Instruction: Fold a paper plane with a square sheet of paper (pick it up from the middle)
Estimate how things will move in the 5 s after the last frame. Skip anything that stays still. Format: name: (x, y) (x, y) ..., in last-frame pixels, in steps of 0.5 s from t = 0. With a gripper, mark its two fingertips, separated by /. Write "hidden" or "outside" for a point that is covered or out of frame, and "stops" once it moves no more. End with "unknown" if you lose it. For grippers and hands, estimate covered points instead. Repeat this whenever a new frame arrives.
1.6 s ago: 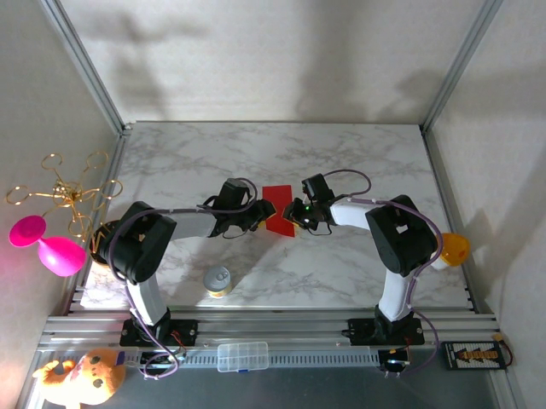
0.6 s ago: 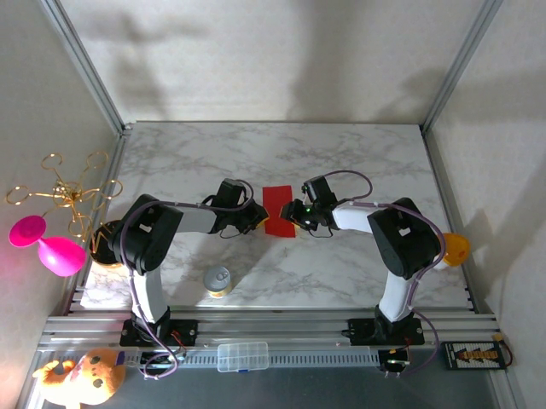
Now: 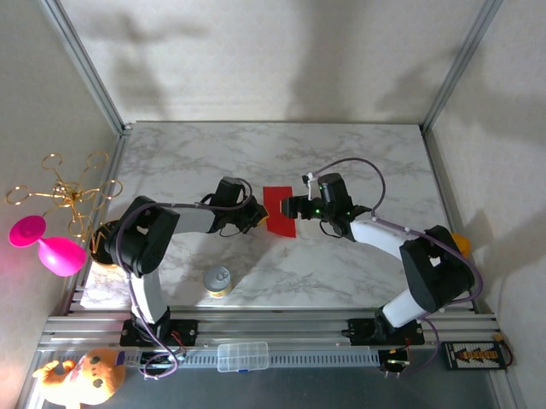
red folded paper: (280, 210) (279, 210) (278, 210) (278, 210) (276, 213) (272, 220) stops
robot's left gripper: (267, 216)/(267, 216) (267, 215)/(267, 215) (267, 215)/(267, 215) (267, 215)/(267, 215) (264, 220)/(266, 217) (256, 206)/(261, 201) (264, 215)/(266, 213) stops
robot's right gripper: (282, 205)/(301, 202) (264, 231)/(280, 218) (270, 236)/(284, 220) (273, 230)/(278, 224) (273, 229)/(274, 228) (268, 240)/(268, 239) (267, 247)/(267, 246) (269, 241)/(269, 240) (273, 237)/(274, 237) (277, 236)/(278, 236) (278, 235)/(279, 235)

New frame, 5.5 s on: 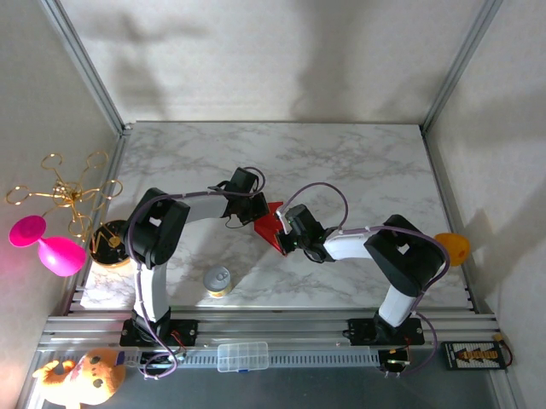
robot's left gripper: (266, 214)/(267, 213) (266, 214)/(267, 213) (267, 213)/(267, 213) (268, 213)/(268, 213) (265, 206)/(267, 204) (265, 226)/(268, 223) (270, 227)/(273, 225) (270, 230)/(272, 229) stops

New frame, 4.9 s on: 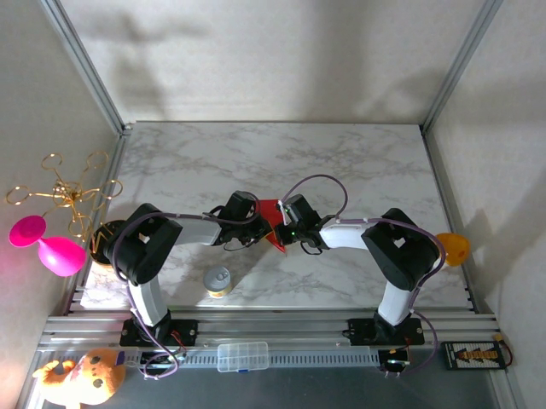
robot's right gripper: (278, 233)/(279, 232) (276, 221)/(285, 220) (273, 230)/(275, 229) (272, 241)/(272, 241) (272, 244)/(273, 244) (273, 246)/(274, 246) (272, 243)/(273, 243) (274, 248)/(275, 247) (282, 253)/(283, 252) (276, 246)/(277, 245) (276, 246)/(278, 246)

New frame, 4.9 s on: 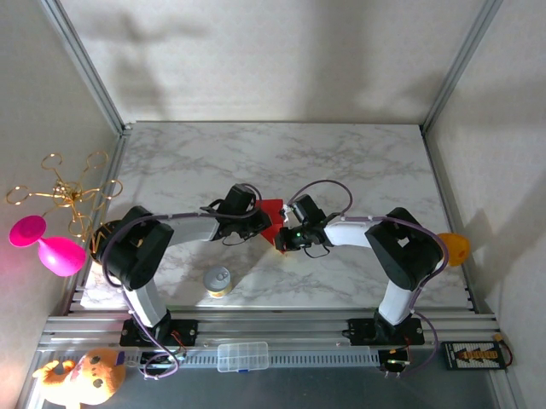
robot's left gripper: (267, 226)/(269, 224) (263, 225)/(265, 225) (256, 223)/(258, 222) (253, 205)/(255, 204) (261, 224)/(262, 223) (260, 226)/(260, 226) (259, 225)/(260, 225) (259, 225)/(259, 225) (260, 225)/(260, 225) (246, 208)/(257, 200) (242, 225)/(253, 212)
robot's right gripper: (276, 246)/(278, 246) (276, 246)/(278, 246) (276, 245)/(277, 245) (276, 244)/(277, 244) (276, 244)/(277, 244) (271, 237)/(275, 237) (267, 237)/(268, 237) (274, 246)/(275, 246) (286, 249)/(287, 248) (275, 223)/(281, 224) (273, 227)/(278, 228)

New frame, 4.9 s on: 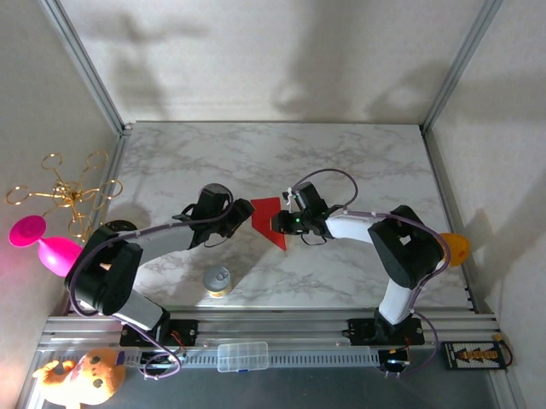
robot's left gripper: (241, 223)/(252, 211) (249, 231)/(258, 221) (256, 229)/(261, 223) (260, 227)/(265, 221) (262, 225)/(267, 219) (264, 225)/(268, 222) (264, 222)/(267, 219) (265, 220)/(265, 220) stops
robot's right gripper: (272, 226)/(278, 226) (276, 229)/(281, 230) (278, 228)/(283, 229) (278, 229)/(283, 230) (278, 229)/(282, 230) (278, 229)/(282, 230) (278, 229)/(283, 230) (277, 226)/(285, 227) (278, 216)/(291, 212) (274, 236)/(284, 231) (274, 234)/(281, 230)

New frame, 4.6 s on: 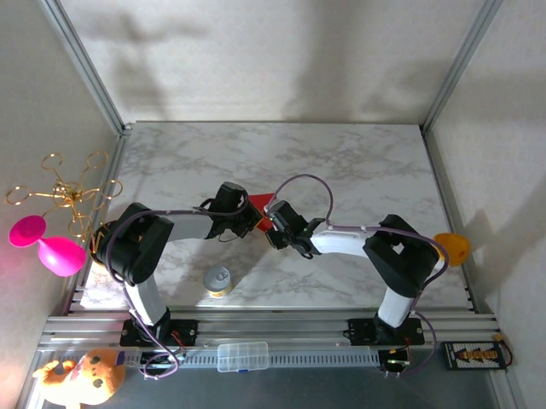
robot's left gripper: (261, 219)/(261, 219) (261, 219)/(262, 219) (258, 218)/(261, 214) (252, 215)/(256, 209) (247, 218)/(250, 214) (255, 222)/(257, 219) (256, 222)/(258, 219) (256, 221)/(258, 218) (256, 222)/(258, 218) (256, 222)/(258, 218) (250, 219)/(253, 216)

